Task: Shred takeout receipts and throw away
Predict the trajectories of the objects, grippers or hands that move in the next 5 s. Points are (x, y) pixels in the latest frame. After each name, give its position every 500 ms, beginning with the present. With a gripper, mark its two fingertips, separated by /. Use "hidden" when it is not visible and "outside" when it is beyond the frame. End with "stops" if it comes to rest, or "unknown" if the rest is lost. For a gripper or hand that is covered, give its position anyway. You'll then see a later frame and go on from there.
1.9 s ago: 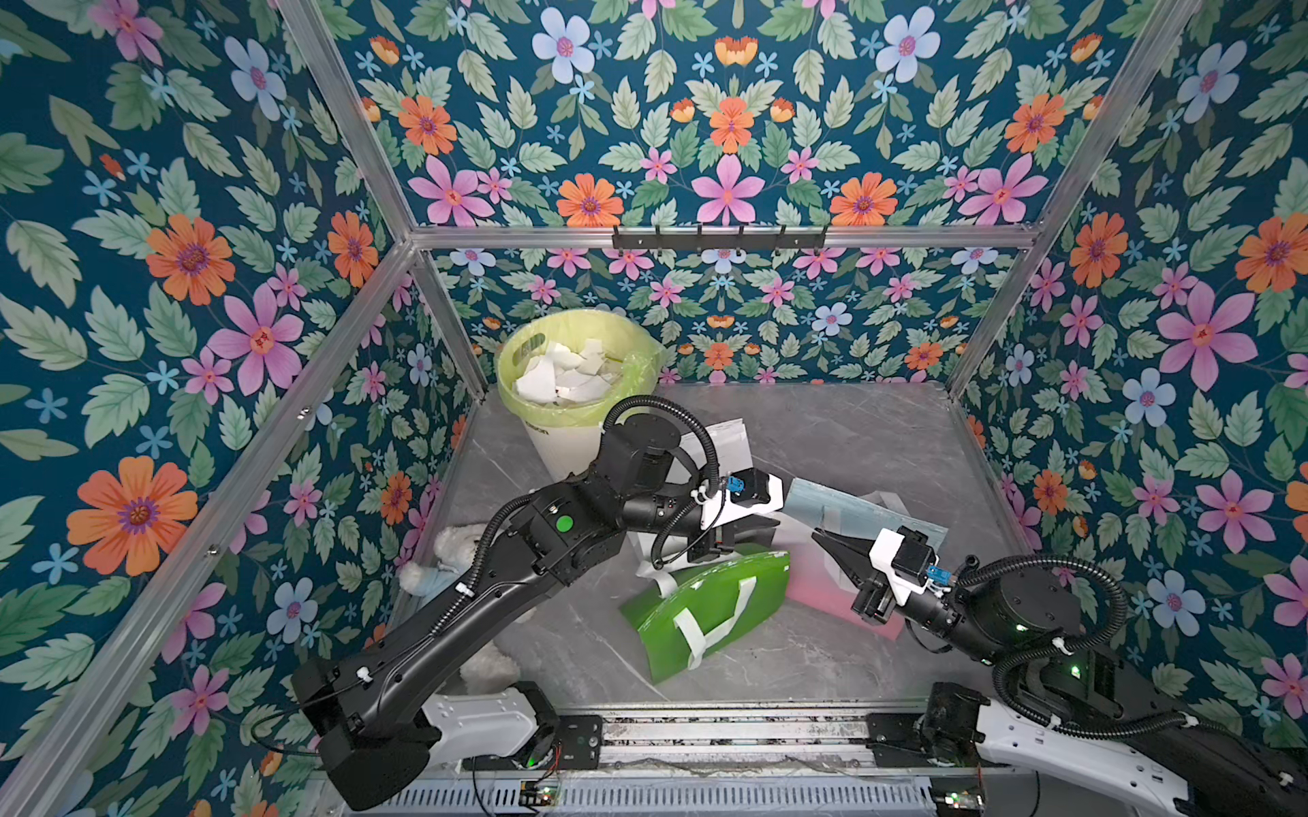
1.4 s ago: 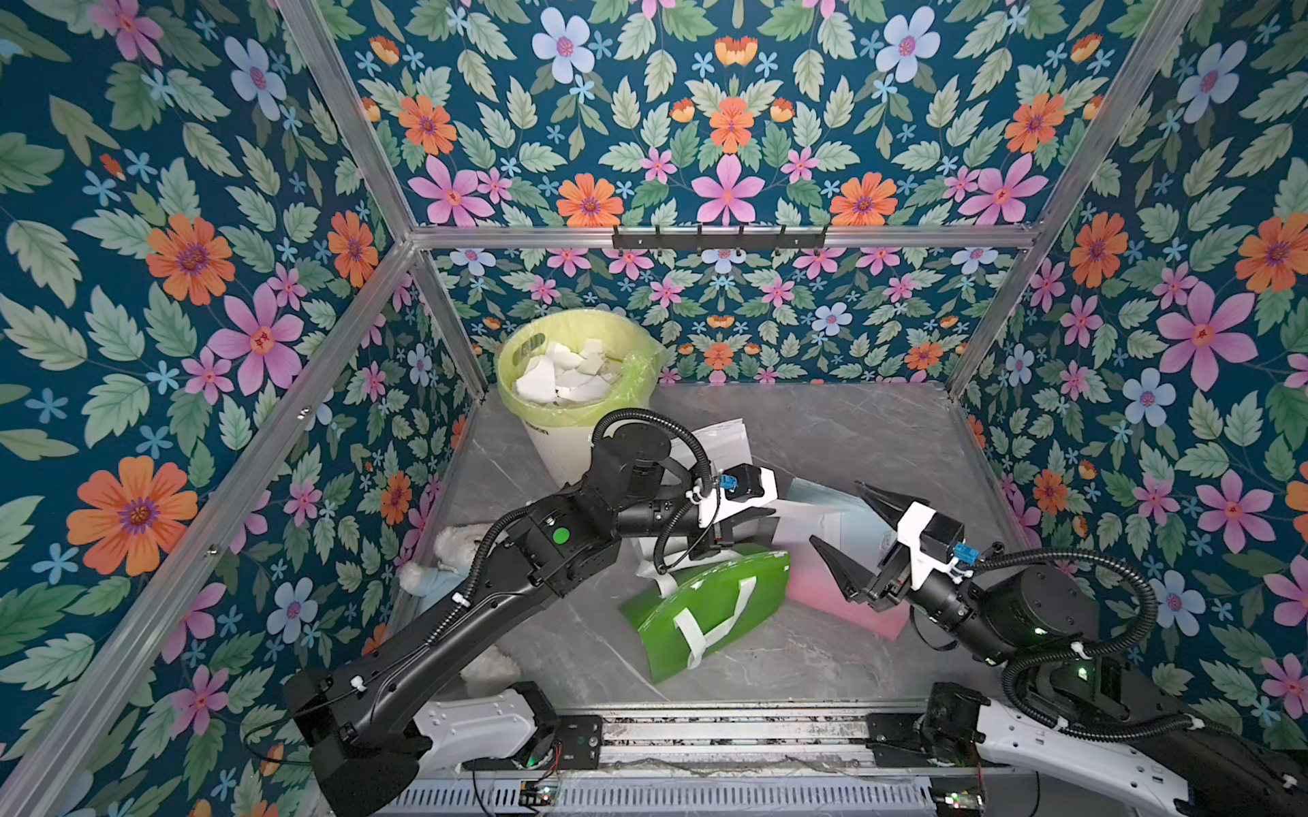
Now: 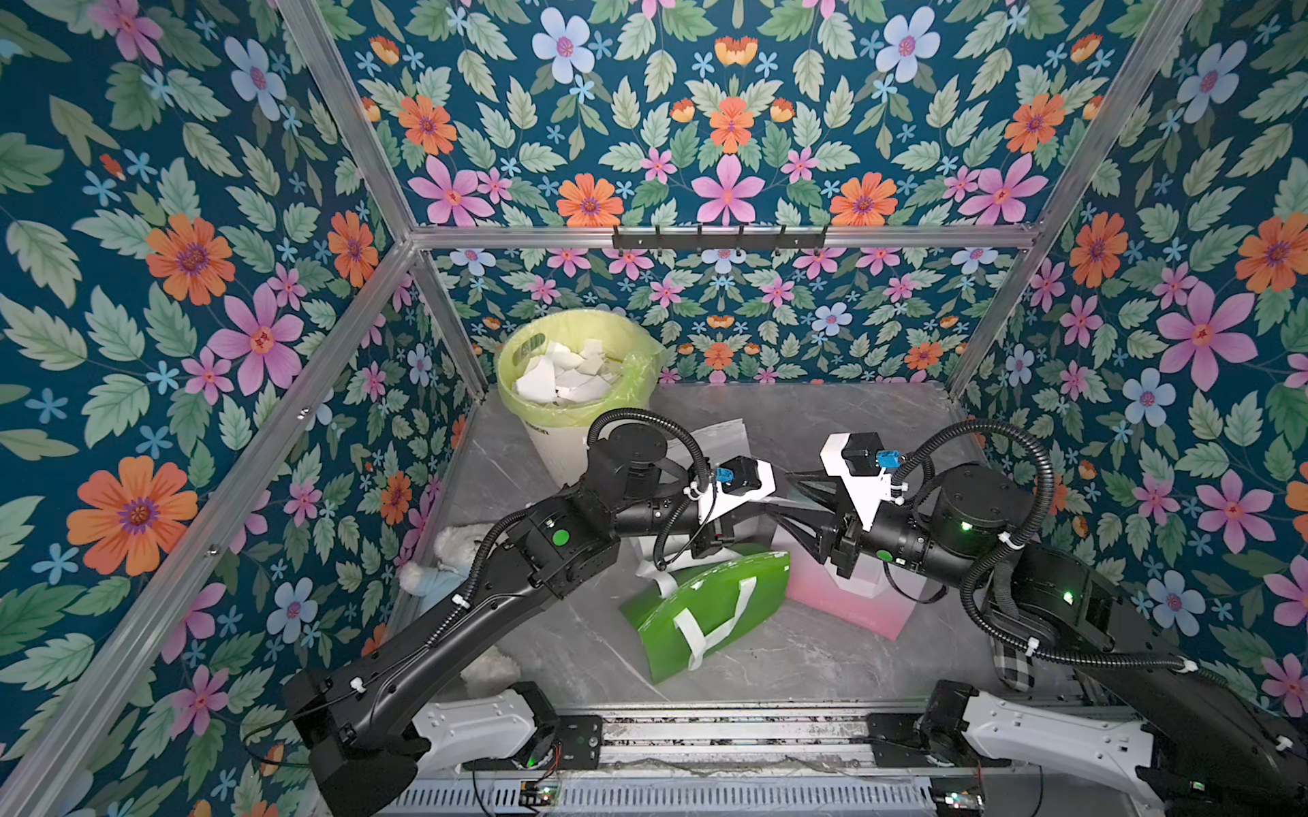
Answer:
white paper receipt: (785, 500) (780, 499) (777, 498) (777, 498) (777, 498) (773, 492) (768, 475) (780, 458) (790, 453) (788, 456) (793, 428)
robot's left gripper: (777, 506)/(777, 507) (777, 507)/(777, 507) (778, 506)/(778, 506) (777, 505)/(777, 506) (778, 501)/(779, 501) (773, 493)/(773, 494) (767, 473)/(767, 474) (761, 462)/(761, 462) (766, 449)/(766, 449) (771, 465)/(771, 465) (768, 468)/(768, 468)
robot's right gripper: (767, 508)/(783, 479) (766, 496)/(777, 478) (761, 493)/(771, 477) (765, 488)/(772, 477) (761, 476)/(765, 473) (762, 467)/(764, 465) (791, 425)/(792, 426) (832, 412)/(833, 413) (814, 503)/(843, 448) (787, 476)/(809, 430) (785, 440)/(787, 437)

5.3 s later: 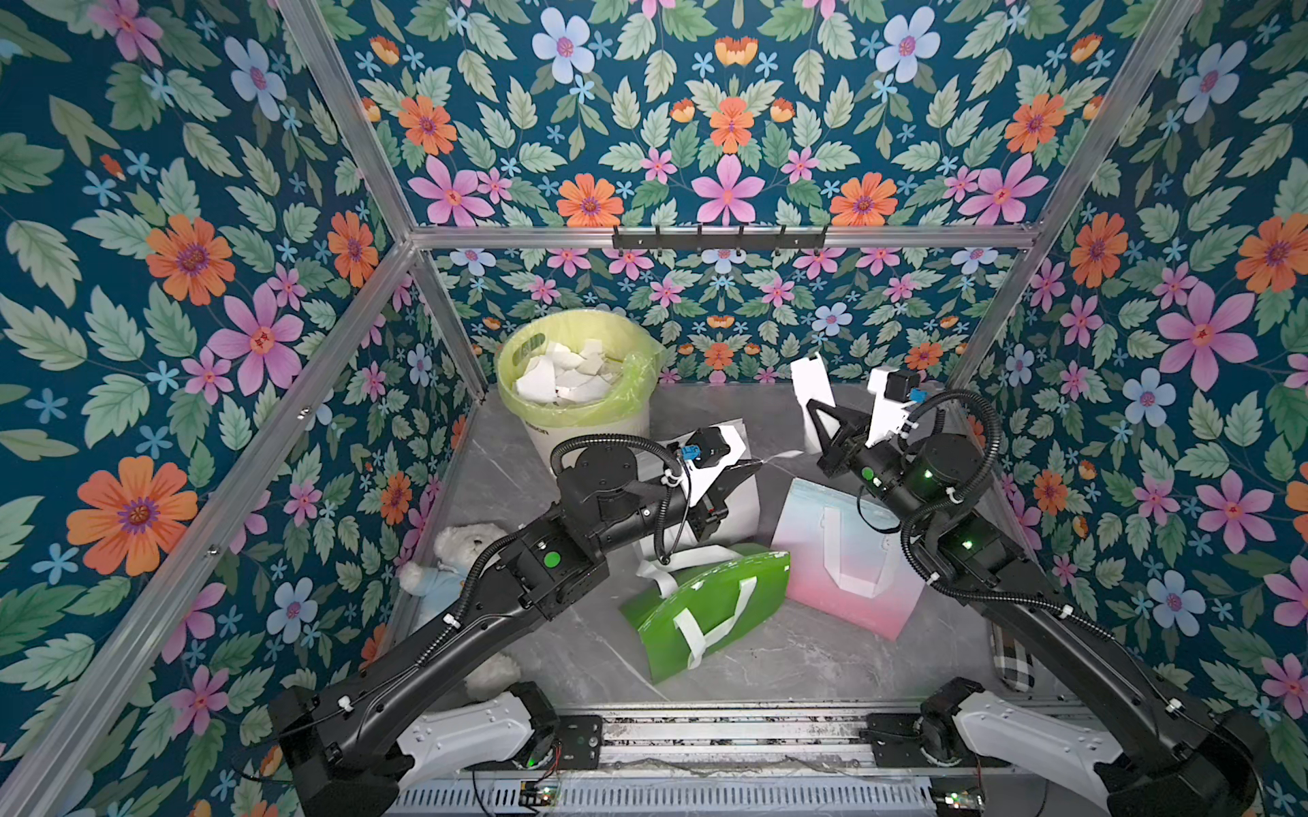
white paper receipt: (813, 402) (846, 422) (827, 432) (815, 420) (805, 419) (798, 419) (789, 422) (783, 426) (774, 424) (764, 417) (756, 415)
white receipt strip: (773, 458) (765, 416) (771, 413) (773, 425) (769, 425) (783, 438) (844, 536) (879, 678) (862, 705) stops
robot's left gripper: (761, 464)/(761, 464) (752, 419)/(753, 420) (777, 415)/(778, 416) (776, 409)/(776, 409) (776, 404)/(778, 407) (773, 397)/(777, 401) (775, 395)/(780, 400) (778, 396)/(784, 401) (783, 396)/(784, 396) (754, 376)/(754, 376) (750, 385)/(750, 384)
robot's right gripper: (811, 402)/(813, 402) (847, 423)/(849, 422) (818, 431)/(819, 429) (806, 418)/(807, 417) (796, 418)/(797, 417) (789, 420)/(789, 419) (780, 422)/(780, 421) (773, 426)/(773, 425) (773, 443)/(788, 427) (758, 477)/(807, 427) (742, 447)/(778, 410)

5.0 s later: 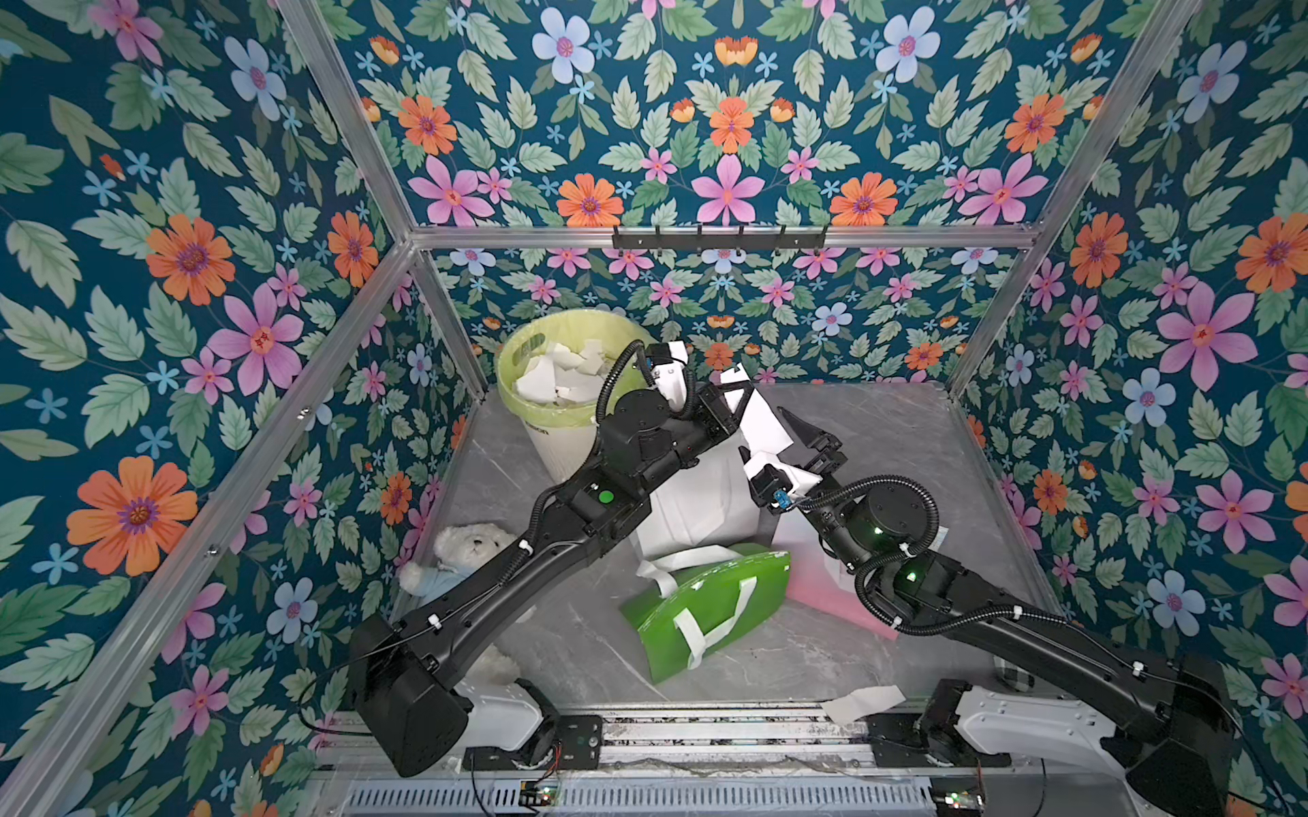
white paper receipt: (756, 415) (762, 403) (791, 380) (745, 357) (697, 358) (658, 360) stops
robot's left gripper: (750, 385)/(750, 384) (750, 386)/(750, 386) (748, 389)/(748, 389) (648, 323)/(648, 323) (554, 355)/(579, 340) (553, 342)/(590, 322) (586, 342)/(597, 338) (582, 340)/(601, 338) (560, 345)/(607, 334) (559, 338)/(597, 328) (571, 350)/(597, 334)
robot's right gripper: (742, 447)/(778, 410) (754, 423)/(755, 422) (797, 379)/(799, 379) (756, 356)/(758, 356) (661, 355)/(663, 355) stops

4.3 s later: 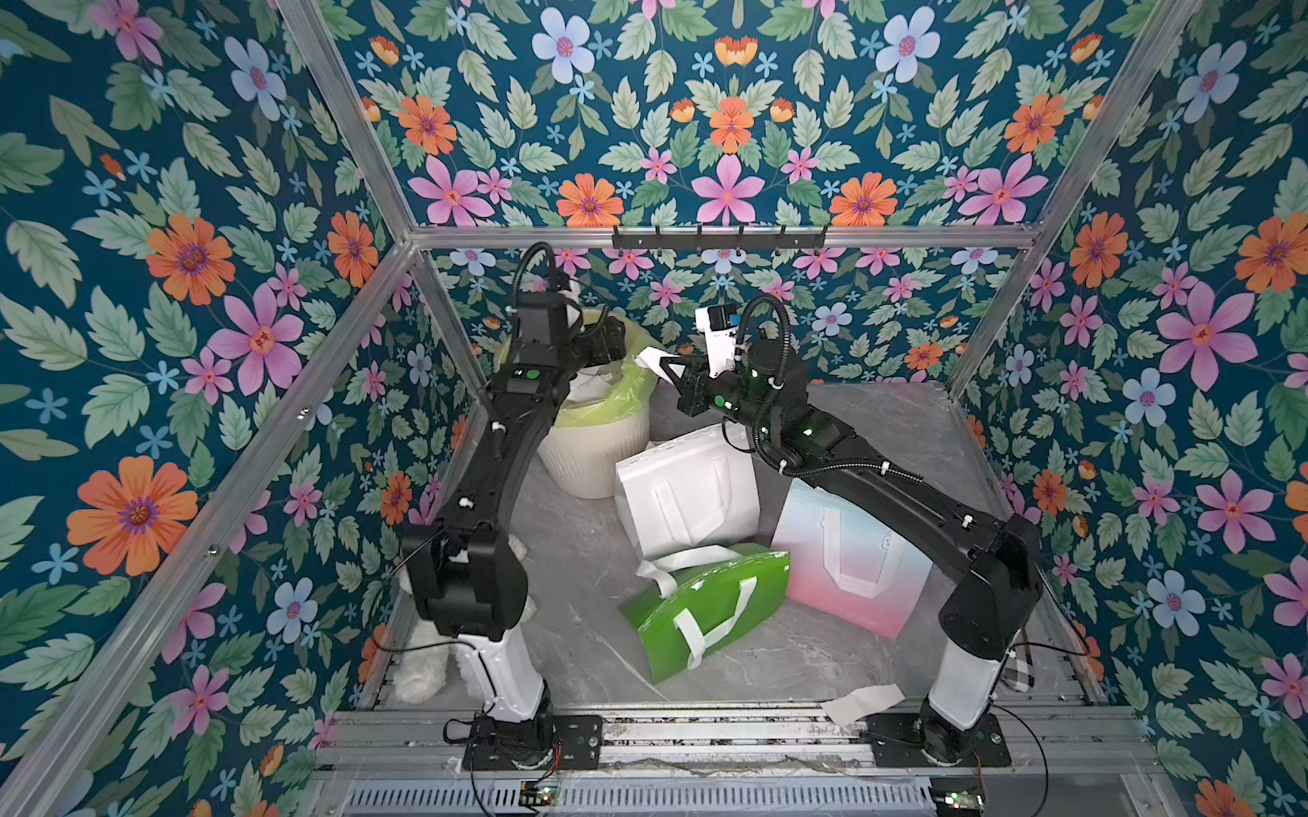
white paper receipt: (656, 364) (654, 364) (652, 364) (629, 364) (600, 364) (587, 369) (582, 378) hidden hidden hidden hidden
robot's left gripper: (583, 333)/(624, 325) (554, 341)/(587, 327) (605, 347)/(626, 333) (645, 351)/(646, 350) (580, 311)/(580, 310) (543, 337)/(573, 328) (530, 336)/(581, 322) (557, 370)/(611, 360) (566, 394)/(619, 384) stops
robot's right gripper: (664, 359)/(665, 359) (663, 360)/(665, 360) (660, 358)/(661, 358) (658, 361)/(660, 361) (687, 383)/(711, 375) (804, 543)/(833, 539) (835, 639)/(870, 642) (861, 677)/(896, 690) (847, 690)/(883, 705) (840, 693)/(871, 705) (849, 694)/(856, 697)

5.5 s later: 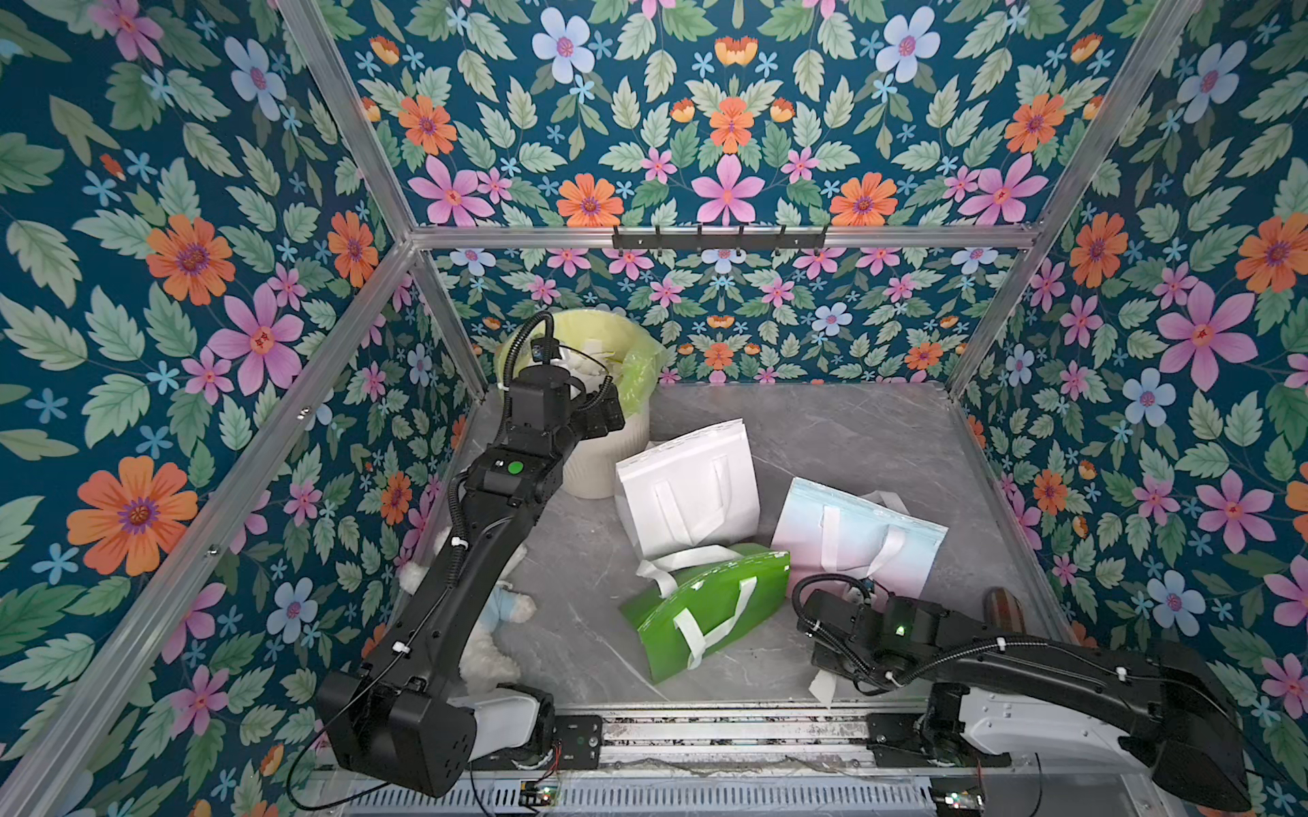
white receipt strip: (828, 678) (799, 570) (681, 404) (616, 382) (594, 374) stops
robot's left gripper: (561, 399)/(615, 390) (543, 391)/(598, 380) (513, 402)/(566, 385) (505, 414)/(557, 396) (507, 415)/(558, 398) (506, 414)/(558, 397) (510, 410)/(563, 395) (507, 452)/(565, 436) (497, 517)/(548, 493) (496, 524)/(546, 506) (493, 509)/(544, 493)
robot's right gripper: (831, 659)/(833, 660) (794, 531)/(796, 531) (679, 370)/(681, 370) (605, 351)/(606, 351) (592, 346)/(593, 346) (585, 336)/(607, 333) (599, 310)/(626, 304) (832, 343)/(877, 337) (963, 456)/(1010, 482) (918, 508)/(967, 528) (883, 502)/(930, 511)

